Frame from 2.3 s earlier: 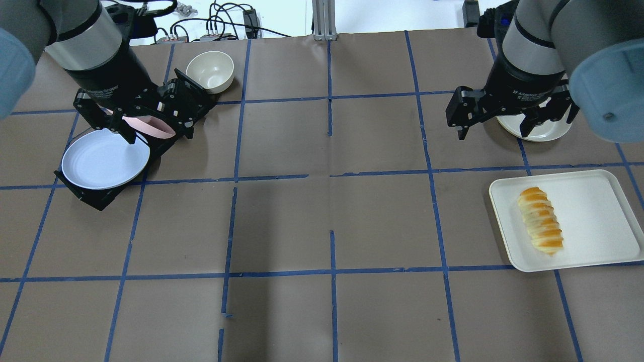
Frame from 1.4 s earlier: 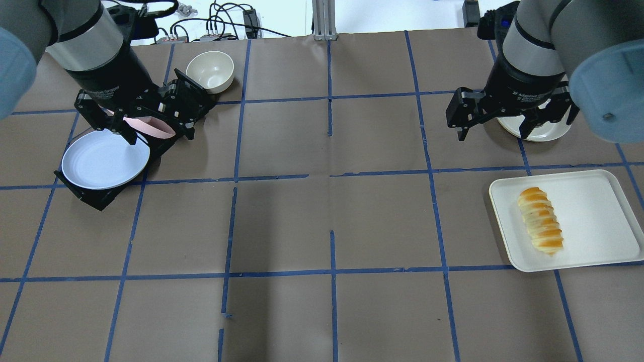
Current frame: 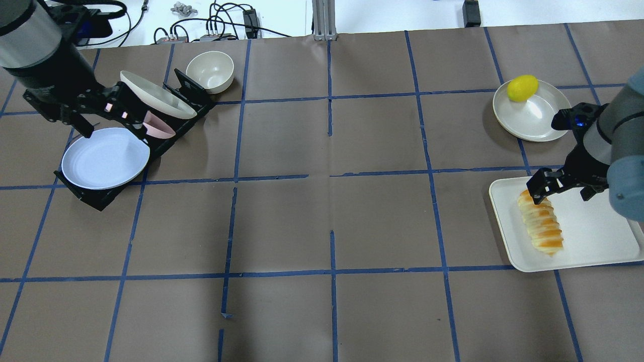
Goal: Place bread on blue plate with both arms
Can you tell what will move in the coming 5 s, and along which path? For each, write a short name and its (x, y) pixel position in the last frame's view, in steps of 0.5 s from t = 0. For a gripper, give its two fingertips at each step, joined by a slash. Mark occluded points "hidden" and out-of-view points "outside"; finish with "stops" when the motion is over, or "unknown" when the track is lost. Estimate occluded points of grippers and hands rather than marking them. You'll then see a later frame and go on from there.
blue plate: (106, 159) (106, 159) (106, 159) (106, 159) (106, 159) (106, 159) (104, 160) (100, 159) (97, 153) (90, 151) (118, 165)
golden bread loaf: (540, 220) (540, 220) (540, 220) (540, 220) (541, 218) (542, 216) (547, 209) (560, 186) (567, 157) (567, 138) (553, 133)
robot's left gripper: (96, 134)/(145, 136) (35, 140)/(75, 145) (25, 143)/(58, 150) (27, 141)/(53, 145) (47, 143)/(69, 146) (60, 152)/(79, 153) (71, 156)/(75, 156) (67, 151)/(68, 151) (64, 143)/(65, 143) (51, 140)/(53, 140) (70, 154)/(72, 154)
robot's right gripper: (536, 198)/(581, 195) (530, 215)/(573, 214) (531, 215)/(572, 215) (526, 217)/(566, 218) (523, 219)/(561, 220) (531, 218)/(543, 219) (540, 208)/(546, 207) (554, 188)/(559, 188) (560, 156)/(566, 156) (561, 136)/(567, 135) (542, 131)/(548, 130)

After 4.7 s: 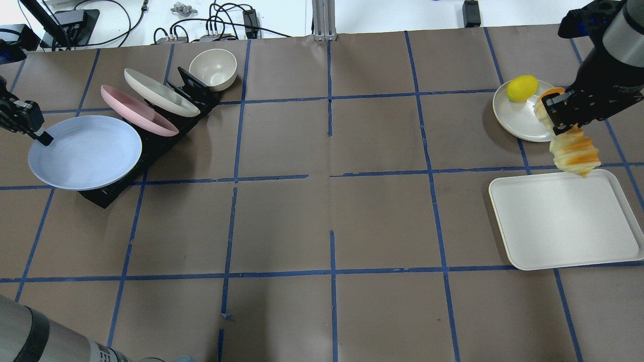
blue plate: (86, 153) (134, 172) (210, 167) (263, 159) (317, 160) (334, 169) stops
golden bread loaf: (567, 134) (547, 132) (540, 134) (530, 135) (490, 138) (432, 149) (389, 159) (358, 166) (342, 167) stops
robot's left gripper: (49, 143)/(50, 143) (90, 162)/(91, 162) (172, 158)/(173, 158) (245, 149)/(247, 149) (288, 152)/(289, 152) (294, 154)/(305, 154) (238, 135)/(268, 128) (157, 133)/(200, 128) (126, 125)/(179, 126) (131, 131)/(184, 131) (126, 129)/(179, 128)
robot's right gripper: (557, 133)/(564, 132) (537, 132)/(543, 131) (532, 134)/(538, 133) (513, 136)/(519, 135) (482, 140)/(487, 139) (429, 147)/(434, 145) (374, 164)/(379, 162) (348, 168)/(352, 166) (337, 167)/(341, 166) (333, 168)/(341, 166) (322, 171)/(354, 160)

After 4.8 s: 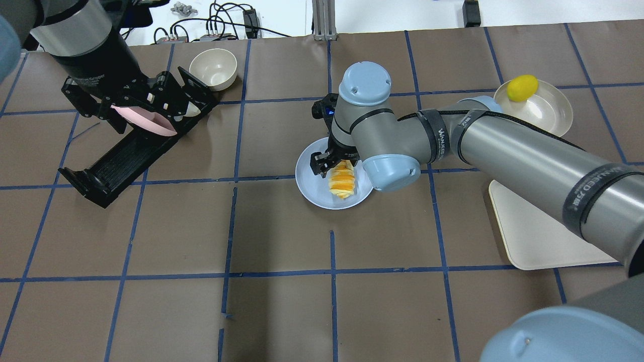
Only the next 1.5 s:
robot's right gripper: (324, 172)/(351, 163) (321, 160)/(355, 151) (350, 102)/(389, 95) (404, 67)/(451, 61)

